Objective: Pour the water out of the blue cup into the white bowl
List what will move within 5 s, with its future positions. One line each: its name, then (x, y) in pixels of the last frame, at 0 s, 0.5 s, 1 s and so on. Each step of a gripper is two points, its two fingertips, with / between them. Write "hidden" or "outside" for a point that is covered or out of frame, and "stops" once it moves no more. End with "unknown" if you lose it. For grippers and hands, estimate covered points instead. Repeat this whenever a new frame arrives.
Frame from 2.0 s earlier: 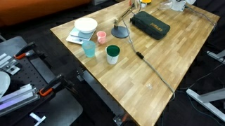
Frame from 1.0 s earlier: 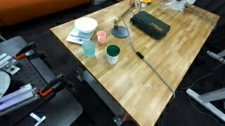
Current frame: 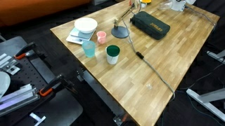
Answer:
gripper: outside outside outside (77, 23)/(94, 8) (78, 24)/(95, 11) (78, 21)/(95, 9) (72, 31)/(89, 23) (68, 42)/(84, 35) (69, 41)/(85, 35) (77, 43)/(92, 38) (79, 51)/(93, 46)

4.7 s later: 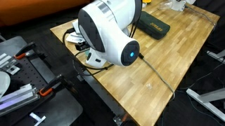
translucent blue cup: (89, 49) (89, 49) (88, 48) (88, 48) (89, 48) (89, 49) (89, 48) (88, 47) (84, 45) (83, 40) (85, 36)
gripper: (79, 45)/(94, 40) (79, 52)/(93, 48) (80, 50)/(94, 46) (83, 50)/(95, 47) (84, 52)/(96, 48) (83, 51)/(96, 48) (82, 51)/(92, 49) (82, 51)/(92, 48) (77, 50)/(87, 47) (78, 44)/(87, 41) (79, 39)/(89, 37)

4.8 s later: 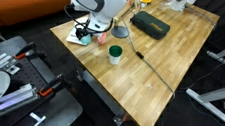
translucent blue cup: (85, 36) (84, 36) (86, 33) (90, 25) (93, 24) (95, 22) (89, 21) (86, 24) (90, 21) (92, 16) (92, 15)
gripper: (80, 39)/(89, 37) (79, 39)/(89, 37) (81, 35)/(90, 33) (86, 28)/(94, 27) (91, 27)/(99, 26) (92, 25)/(100, 23) (86, 24)/(94, 23) (84, 27)/(91, 26) (88, 23)/(95, 23) (91, 19)/(98, 18) (90, 16)/(97, 16)

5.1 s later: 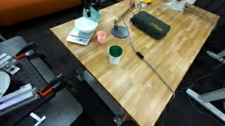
translucent blue cup: (91, 15) (92, 15) (93, 15) (95, 14) (96, 15) (95, 16) (93, 25) (87, 36) (80, 44) hidden hidden
gripper: (90, 16)/(97, 16) (91, 17)/(98, 17) (92, 17)/(99, 17) (94, 16)/(101, 17) (95, 16)/(102, 16) (93, 17)/(100, 18) (92, 27)/(99, 26) (83, 38)/(92, 37) (74, 48)/(85, 46) (82, 37)/(92, 35) (82, 33)/(92, 30)

